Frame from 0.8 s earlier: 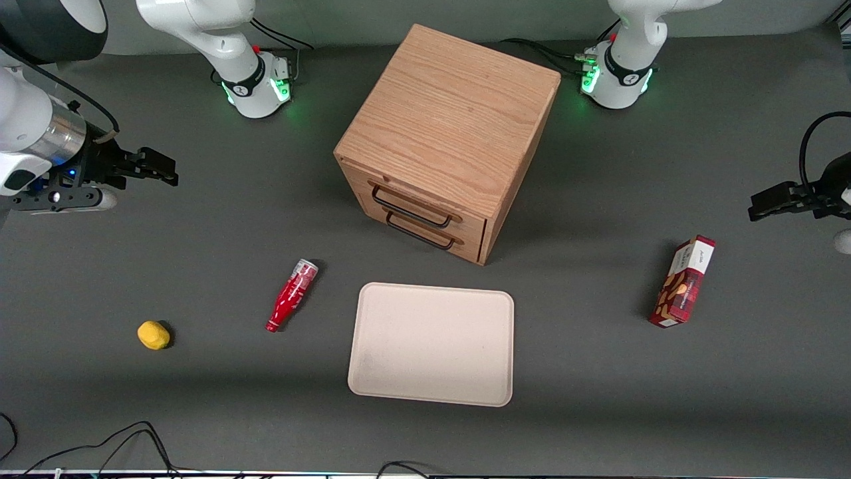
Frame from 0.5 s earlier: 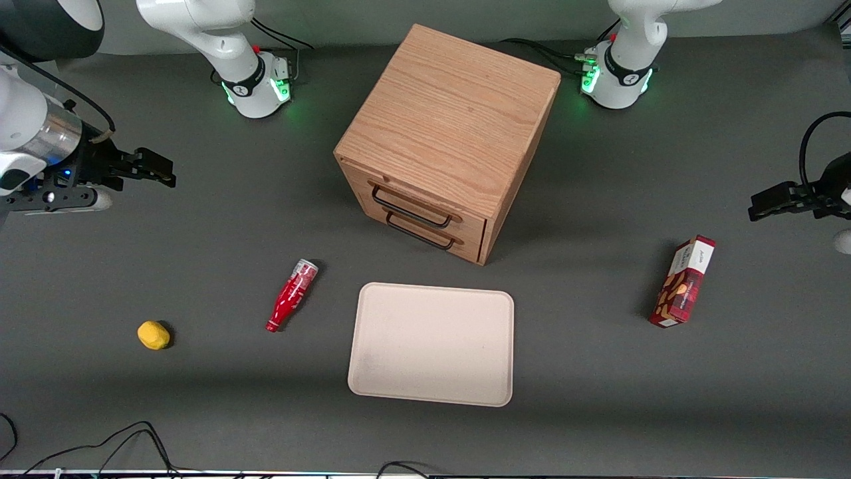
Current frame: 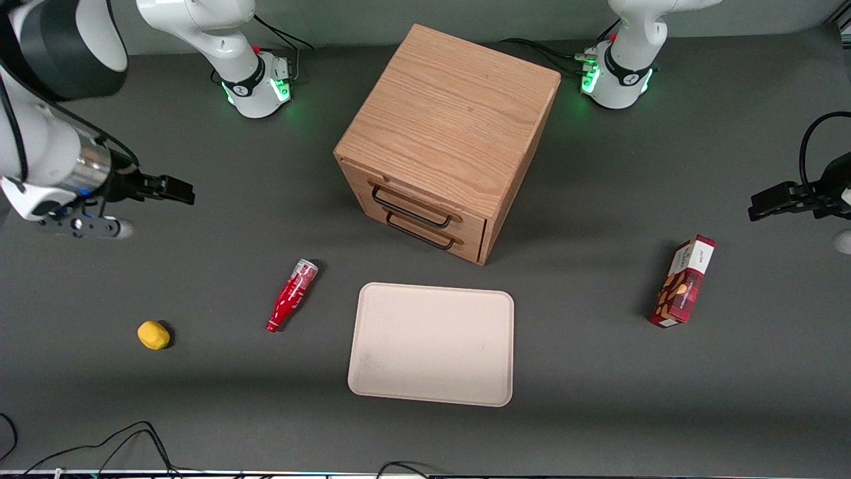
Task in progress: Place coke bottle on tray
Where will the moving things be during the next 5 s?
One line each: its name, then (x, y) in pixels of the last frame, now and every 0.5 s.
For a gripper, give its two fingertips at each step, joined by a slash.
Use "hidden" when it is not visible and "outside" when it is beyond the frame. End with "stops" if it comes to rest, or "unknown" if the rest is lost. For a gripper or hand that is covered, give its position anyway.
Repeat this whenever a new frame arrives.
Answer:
red coke bottle: (293, 294) (293, 294) (293, 294) (293, 294) (292, 294) (292, 294) (290, 293) (288, 293) (277, 287) (229, 253) (231, 252)
gripper: (146, 196)/(191, 199) (219, 234)/(254, 249) (255, 252)/(286, 268) (274, 269)/(302, 285) (277, 278)/(304, 295) (277, 279)/(304, 297) (279, 281)/(303, 296) (284, 284)/(299, 294) (279, 286)/(295, 297) (224, 249)/(244, 260) (167, 201)/(194, 208)

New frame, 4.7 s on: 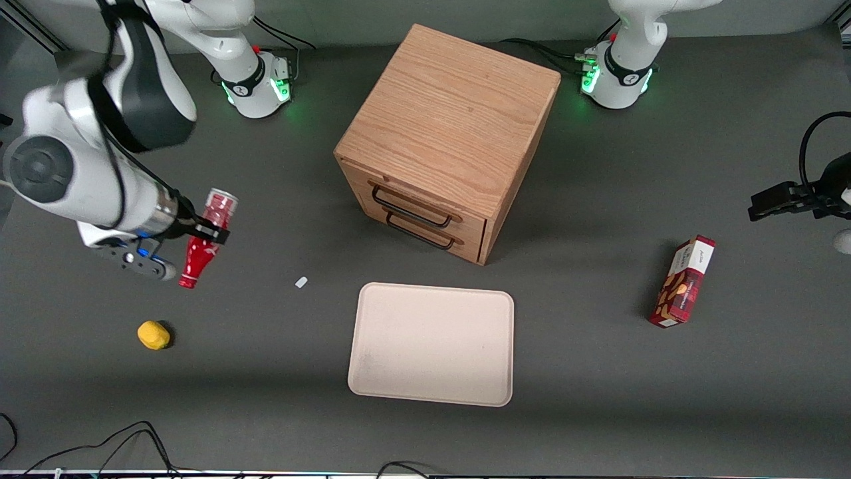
red coke bottle: (207, 238) (249, 263) (290, 287) (321, 313) (351, 338) (362, 345) (364, 344) stops
gripper: (199, 225)/(223, 235) (163, 208)/(191, 211) (283, 282)/(308, 282) (339, 332)/(361, 334) (350, 337)/(371, 341) (355, 334)/(375, 337) (355, 333)/(375, 336) (346, 333)/(381, 337) (335, 329)/(371, 334) (264, 309)/(306, 315) (174, 247)/(221, 252)

